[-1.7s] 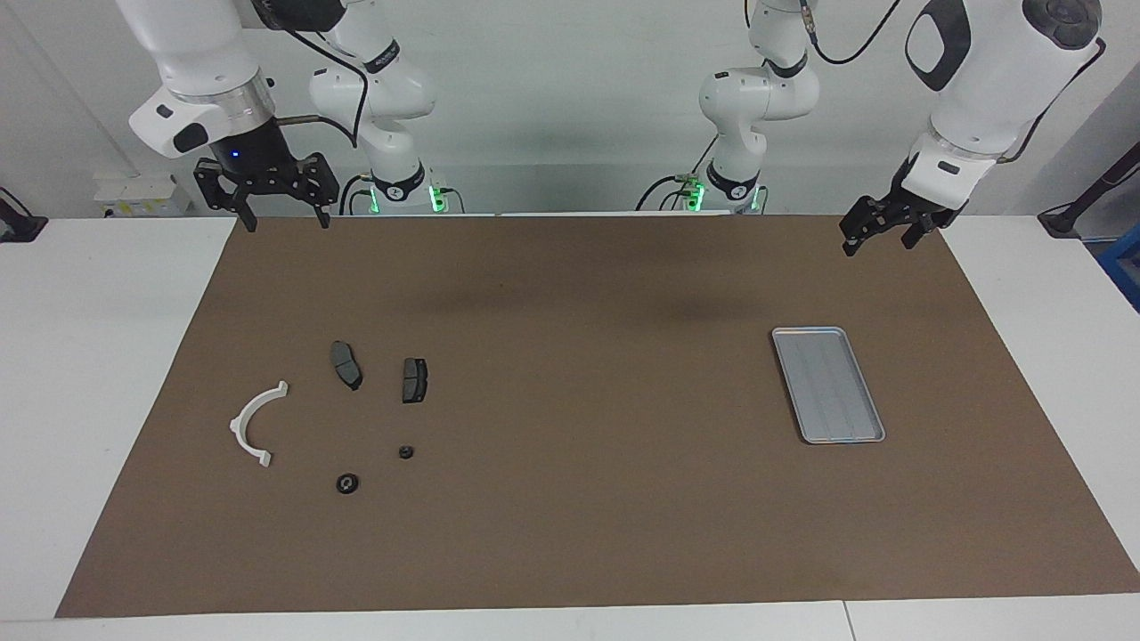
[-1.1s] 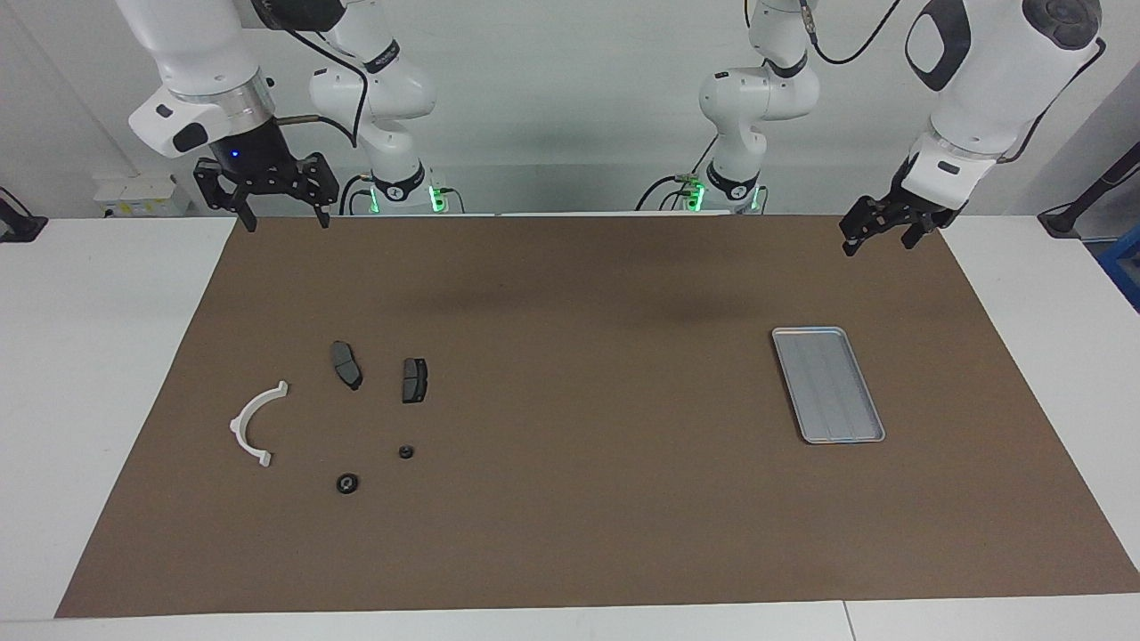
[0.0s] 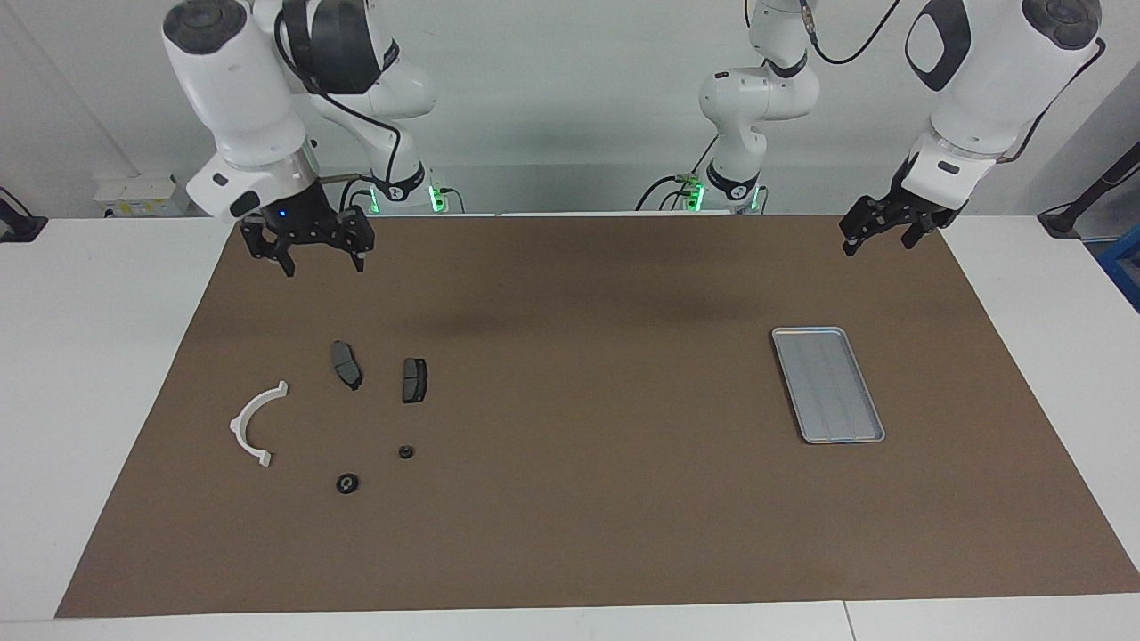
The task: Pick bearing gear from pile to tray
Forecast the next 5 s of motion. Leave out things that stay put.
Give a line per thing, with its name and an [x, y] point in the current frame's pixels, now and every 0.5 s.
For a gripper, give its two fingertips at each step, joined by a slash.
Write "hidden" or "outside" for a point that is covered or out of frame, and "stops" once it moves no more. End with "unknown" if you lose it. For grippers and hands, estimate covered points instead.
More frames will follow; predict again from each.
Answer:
small black bearing gear: [406, 452] [406, 452] [406, 452] [406, 452] [406, 452] [406, 452] [406, 452] [406, 448] [430, 348] [567, 300] [616, 333]
robot's right gripper: [291, 269]/[355, 265] [348, 382]/[403, 383] [368, 430]/[420, 432] [377, 446]/[428, 449] [374, 453]/[423, 458] [390, 455]/[418, 460] [401, 457]/[414, 459] [392, 446]/[404, 448] [409, 327]/[425, 328] [573, 289]/[588, 293] [603, 337]/[615, 342]

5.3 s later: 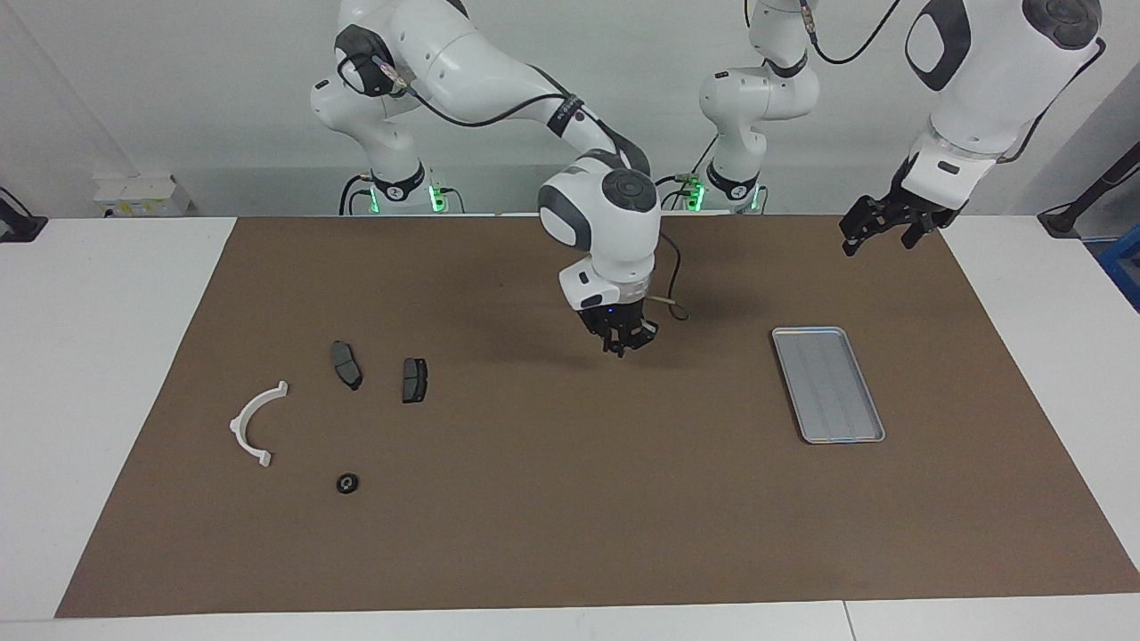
small black bearing gear: [620, 353] [618, 377] [615, 376] [615, 376] [615, 376] [615, 376] [615, 376] [626, 368] [698, 352] [794, 347] [818, 348]
larger black bearing gear: [347, 483] [347, 483] [347, 483] [347, 483] [347, 483] [347, 483] [347, 483] [347, 483] [348, 475] [352, 435] [483, 335]
robot's left gripper: [852, 251]/[907, 243] [852, 250]/[906, 242] [846, 249]/[901, 241] [734, 286]/[782, 272] [604, 366]/[644, 345] [599, 385]/[634, 364] [608, 383]/[629, 370] [625, 373]/[635, 367] [719, 347]/[730, 343] [816, 346]/[827, 345] [816, 350]/[828, 350]
robot's right gripper: [612, 370]/[623, 374] [608, 379]/[619, 384] [566, 370]/[607, 389] [381, 391]/[441, 398] [300, 428]/[358, 433] [314, 468]/[367, 472] [318, 477]/[370, 482] [324, 480]/[367, 484] [336, 484]/[356, 486] [331, 458]/[351, 460] [469, 309]/[491, 313]

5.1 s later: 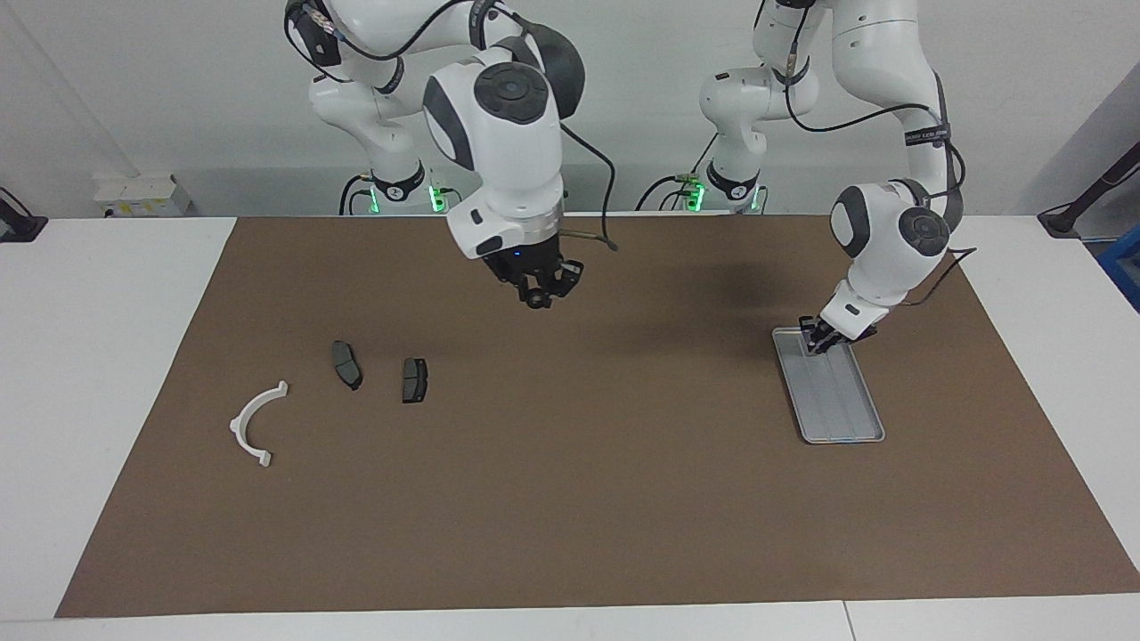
larger black bearing gear: [536, 299] [601, 335] [612, 371] [611, 376] [611, 376] [611, 376] [611, 376] [611, 376] [608, 376] [664, 376] [777, 384]
robot's left gripper: [814, 349]/[826, 349] [808, 351]/[821, 351] [801, 344]/[846, 343] [794, 340]/[840, 338] [736, 344]/[780, 335] [609, 361]/[650, 342] [598, 394]/[637, 374] [591, 390]/[629, 369] [601, 387]/[621, 376] [655, 384]/[670, 376] [790, 390]/[807, 385]
robot's right gripper: [522, 299]/[543, 304] [590, 334]/[607, 341] [603, 375]/[619, 382] [595, 374]/[619, 384] [529, 376]/[576, 400] [494, 378]/[543, 399] [420, 397]/[478, 402] [326, 387]/[389, 379] [266, 310]/[333, 303] [259, 245]/[327, 239] [260, 248]/[327, 243]

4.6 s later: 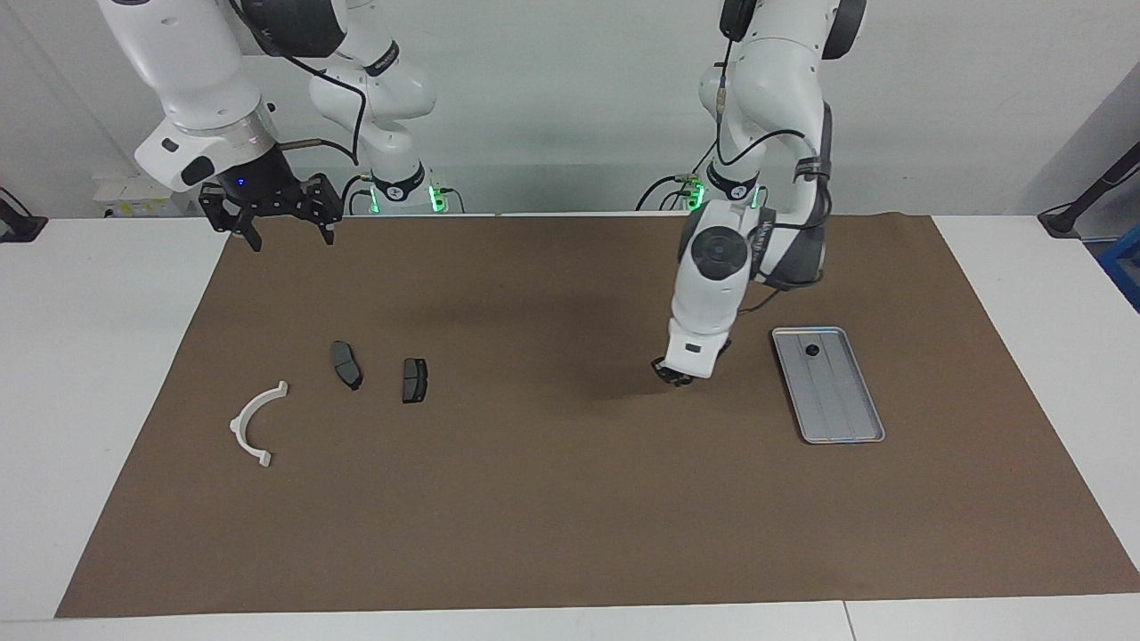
larger black bearing gear: [677, 376] [800, 385] [819, 388] stops
robot's left gripper: [680, 385]/[696, 377] [802, 391]/[820, 387] [823, 392]/[841, 390] [821, 394]/[839, 392] [815, 390]/[853, 387] [852, 324]/[904, 317] [855, 279]/[909, 273] [837, 281]/[892, 277] [840, 273]/[897, 270] [832, 272]/[890, 270] [831, 266]/[889, 264]

